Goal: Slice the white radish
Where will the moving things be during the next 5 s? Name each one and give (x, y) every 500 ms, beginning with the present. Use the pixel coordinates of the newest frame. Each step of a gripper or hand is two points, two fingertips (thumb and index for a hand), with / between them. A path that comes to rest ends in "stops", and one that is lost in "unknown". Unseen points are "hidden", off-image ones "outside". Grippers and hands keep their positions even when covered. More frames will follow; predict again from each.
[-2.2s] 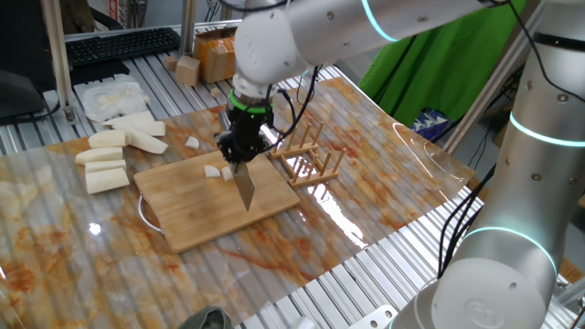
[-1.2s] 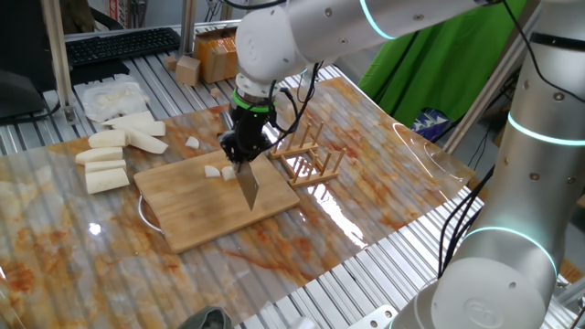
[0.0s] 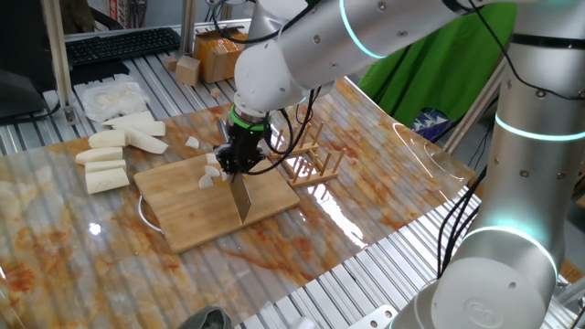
steel cleaver: (235, 182) (236, 180) (237, 178) (232, 179) (236, 174) (241, 167) (244, 168) (245, 169) (244, 174) stops
gripper: (231, 181)/(232, 180) (232, 180)/(233, 180) (231, 181)/(231, 181) (229, 178)/(230, 178) (233, 171)/(234, 171) (237, 167)/(237, 167) (239, 167)/(239, 167) (240, 169)/(240, 169) (238, 176)/(239, 176) (239, 175)/(239, 175) (241, 171)/(242, 171)

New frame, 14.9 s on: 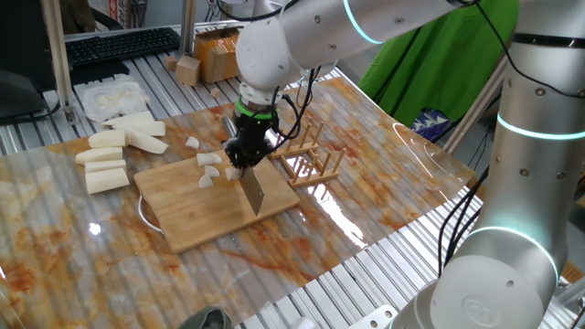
steel cleaver: (245, 175) (244, 176) (242, 176) (242, 177) (242, 172) (242, 169) (242, 166) (241, 162) (240, 156) (239, 149) (235, 143)
white radish slice: (236, 173) (235, 173) (234, 174) (234, 174) (233, 169) (232, 167) (232, 164) (231, 160) (231, 154) (229, 145) (224, 154)
human hand: outside outside outside outside outside outside outside outside (183, 90)/(191, 107) (221, 111)/(218, 133) (218, 129)/(221, 144)
gripper: (240, 175)/(241, 175) (242, 172)/(242, 172) (238, 175)/(238, 175) (238, 177)/(239, 177) (238, 172)/(239, 172) (236, 167)/(236, 167) (237, 166)/(237, 166) (236, 164)/(236, 164) (236, 157)/(237, 157) (234, 148)/(235, 147) (229, 144)/(230, 144)

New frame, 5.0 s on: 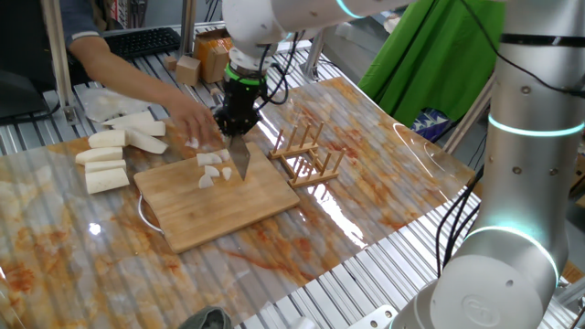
steel cleaver: (235, 143) (235, 145) (236, 143) (241, 140) (257, 131) (275, 124) (286, 120) (295, 119) (301, 120) (303, 126) (301, 133)
human hand: (218, 129)/(221, 144) (217, 125)/(221, 139) (212, 116)/(214, 129) (190, 93)/(190, 106) (175, 54)/(175, 67) outside outside outside outside outside outside
gripper: (229, 144)/(230, 144) (229, 144)/(230, 144) (228, 143)/(229, 143) (233, 140)/(233, 140) (249, 132)/(249, 131) (266, 126)/(267, 126) (278, 121)/(278, 121) (288, 118)/(288, 118) (294, 122)/(295, 122) (295, 127)/(295, 127) (293, 136)/(293, 136)

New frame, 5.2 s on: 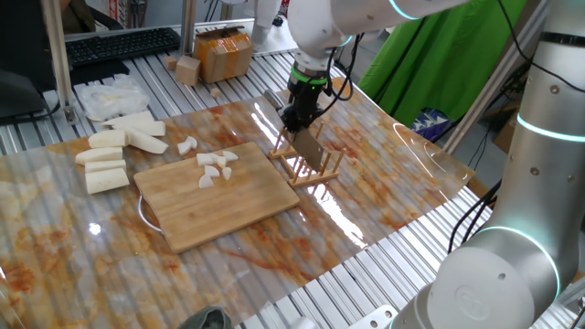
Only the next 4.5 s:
steel cleaver: (301, 136) (299, 141) (297, 146) (295, 150) stops
gripper: (293, 138)/(293, 138) (291, 142)/(291, 142) (289, 146)/(289, 146) (286, 151)/(286, 151) (286, 153)/(286, 153) (284, 153)/(288, 152) (278, 151)/(296, 148) (280, 146)/(298, 142) (283, 142)/(301, 137) (276, 137)/(295, 132)

